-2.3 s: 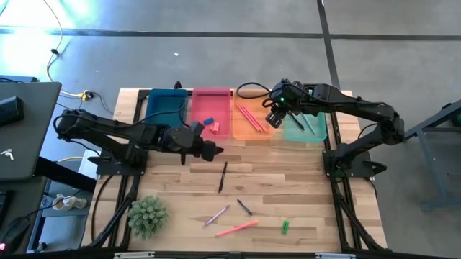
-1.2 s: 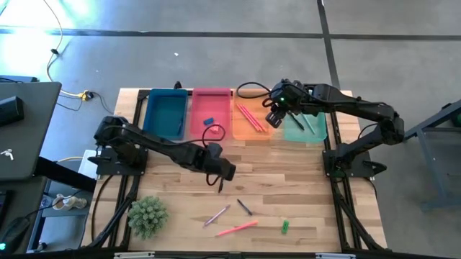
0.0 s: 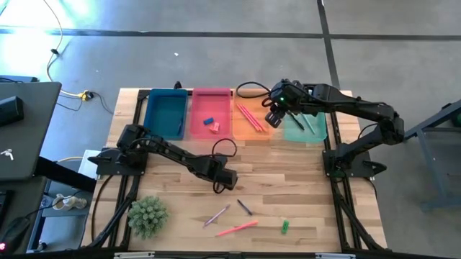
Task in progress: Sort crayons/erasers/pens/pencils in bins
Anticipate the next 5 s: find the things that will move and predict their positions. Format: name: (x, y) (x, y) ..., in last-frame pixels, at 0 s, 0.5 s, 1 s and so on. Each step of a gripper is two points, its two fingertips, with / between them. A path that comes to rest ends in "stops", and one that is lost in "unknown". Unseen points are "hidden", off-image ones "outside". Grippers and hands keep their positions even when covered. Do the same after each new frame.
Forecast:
black pen: hidden hidden hidden hidden (257, 139) (262, 122) (259, 113) (256, 110) (257, 109) (265, 109) (284, 109)
robot's left gripper: (216, 173)/(222, 176) (217, 175)/(217, 175) (222, 170)/(223, 170) (245, 157)/(245, 158) (263, 138)/(263, 138) (265, 120)/(265, 120) (260, 109)/(260, 109) (258, 107)/(258, 108) (258, 104)/(257, 105) (258, 108)/(256, 111) (257, 110)/(257, 114)
robot's right gripper: (271, 106)/(275, 101) (274, 104)/(278, 99) (281, 110)/(284, 104) (280, 115)/(283, 110) (286, 109)/(290, 105) (283, 101)/(286, 99) (265, 98)/(269, 96) (257, 98)/(262, 97) (257, 97)/(258, 97) (262, 99)/(262, 99) (289, 98)/(290, 98)

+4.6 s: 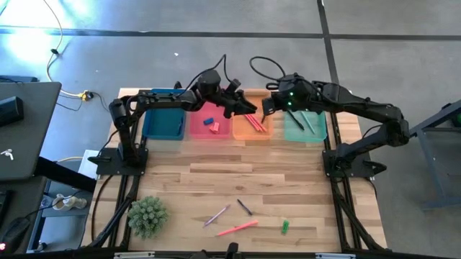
black pen: (267, 109) (288, 109) (300, 115) (302, 118) (302, 121) (294, 123) (290, 124) stops
robot's left gripper: (257, 110)/(255, 113) (258, 109)/(257, 114) (255, 106)/(257, 111) (243, 101)/(244, 106) (218, 106)/(220, 110) (205, 109)/(208, 114) (204, 109)/(207, 114) (213, 107)/(215, 112) stops
robot's right gripper: (266, 100)/(266, 100) (294, 97)/(295, 96) (296, 105)/(296, 105) (297, 114)/(298, 114) (301, 114)/(301, 114) (299, 117)/(305, 115) (291, 115)/(296, 114) (261, 106)/(264, 105) (254, 131)/(257, 131) (264, 161)/(267, 163) (263, 184)/(266, 185)

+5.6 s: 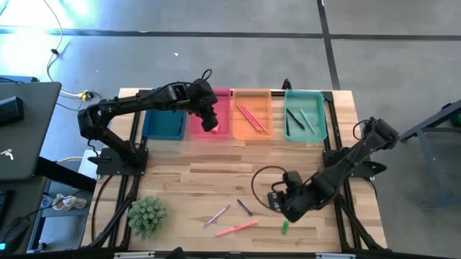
robot's left gripper: (214, 110)/(216, 114) (214, 110)/(216, 114) (214, 110)/(216, 115) (214, 110)/(216, 115) (214, 110)/(216, 115) (214, 110)/(216, 115) (207, 117)/(209, 121) (205, 127)/(206, 132) (197, 116)/(199, 121) (187, 102)/(189, 107) (186, 104)/(188, 109)
robot's right gripper: (278, 201)/(284, 200) (284, 216)/(290, 216) (285, 222)/(292, 221) (282, 227)/(293, 227) (280, 228)/(291, 227) (282, 229)/(288, 229) (283, 229)/(286, 229) (272, 227)/(275, 227) (247, 205)/(251, 204) (230, 170)/(234, 169) (214, 133)/(217, 132)

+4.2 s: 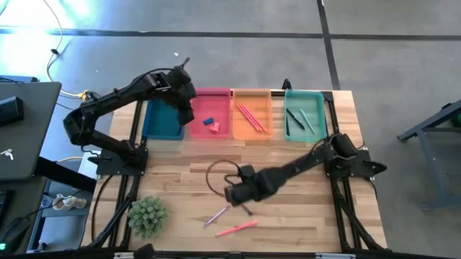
robot's left gripper: (191, 106)/(193, 111) (187, 103)/(189, 108) (186, 105)/(188, 109) (185, 105)/(188, 109) (185, 105)/(188, 109) (185, 104)/(188, 109) (182, 116)/(186, 122) (190, 131)/(193, 138) (192, 145)/(195, 151) (196, 163)/(200, 169) (205, 187)/(209, 193)
robot's right gripper: (240, 191)/(243, 190) (221, 154)/(225, 153) (215, 124)/(218, 123) (216, 126)/(219, 124) (219, 128)/(222, 126) (219, 130)/(225, 125) (232, 124)/(239, 119) (246, 129)/(252, 122) (263, 135)/(270, 129) (270, 141)/(276, 134) (270, 141)/(276, 133)

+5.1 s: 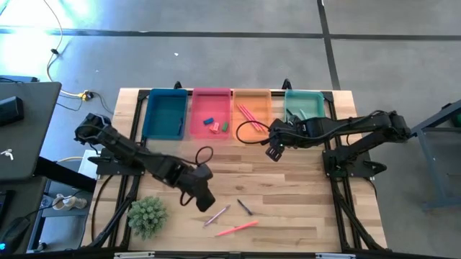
robot's left gripper: (207, 190)/(212, 197) (219, 191)/(223, 197) (220, 195)/(223, 200) (218, 189)/(220, 193) (214, 194)/(217, 198) (207, 196)/(212, 202) (209, 200)/(215, 206) (212, 207)/(217, 213) (214, 215)/(218, 220) (214, 210)/(215, 212) (217, 210)/(218, 211)

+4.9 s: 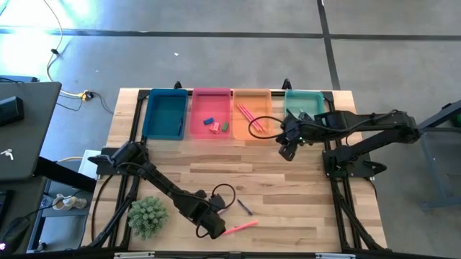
light purple pen: (217, 216) (230, 199) (243, 181) (256, 161) (270, 141) (272, 136) (271, 133) (272, 130) (274, 126) (274, 115) hidden
robot's left gripper: (216, 211)/(217, 212) (225, 200)/(225, 200) (242, 179)/(242, 180) (262, 162)/(262, 163) (271, 142)/(271, 143) (271, 132)/(271, 133) (271, 132)/(271, 133) (271, 133)/(270, 134) (264, 131)/(263, 137) (254, 123)/(254, 129) (248, 115)/(250, 121)
robot's right gripper: (278, 141)/(283, 134) (280, 151)/(283, 142) (280, 156)/(282, 147) (283, 150)/(284, 142) (288, 126)/(291, 120) (279, 122)/(284, 117) (271, 122)/(276, 119) (272, 121)/(273, 121) (275, 120)/(276, 120) (280, 113)/(281, 113) (297, 97)/(298, 97)

